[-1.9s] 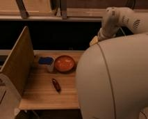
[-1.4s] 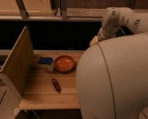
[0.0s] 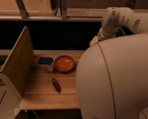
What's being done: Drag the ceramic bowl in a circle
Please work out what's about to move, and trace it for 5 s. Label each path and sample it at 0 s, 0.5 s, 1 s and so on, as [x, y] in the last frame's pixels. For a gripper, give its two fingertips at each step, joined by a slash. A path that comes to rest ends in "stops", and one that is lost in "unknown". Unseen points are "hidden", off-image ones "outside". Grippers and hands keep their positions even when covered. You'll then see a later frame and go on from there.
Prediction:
robot's right gripper: [107, 46]/[90, 48] [103, 42]/[87, 47] [93, 43]/[80, 50] [87, 46]/[75, 53] [83, 47]/[72, 54] [77, 50]/[67, 58] [76, 52]/[66, 58] [76, 51]/[66, 57] [78, 51]/[68, 58] [76, 49]/[67, 57] [77, 51]/[67, 58]

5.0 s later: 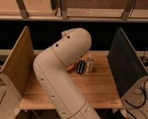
orange ceramic bowl: [65, 64] hidden hidden hidden hidden hidden hidden hidden [70, 66] hidden hidden
robot's right gripper: [77, 51]/[67, 58] [77, 57]/[67, 63] [75, 59]/[66, 65] [72, 60]/[69, 63] [74, 59]/[73, 60] [77, 58]/[76, 58] [72, 58]/[72, 58] [75, 59]/[74, 59] [79, 59]/[78, 59] [73, 58]/[73, 59] [70, 58]/[69, 59]

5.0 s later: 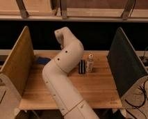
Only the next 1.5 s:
orange ceramic bowl: hidden [70, 67] [68, 65] [65, 64]
robot's right gripper: [70, 58]/[69, 59] [77, 59]/[76, 60] [77, 59]/[77, 60] [71, 58]/[71, 58]

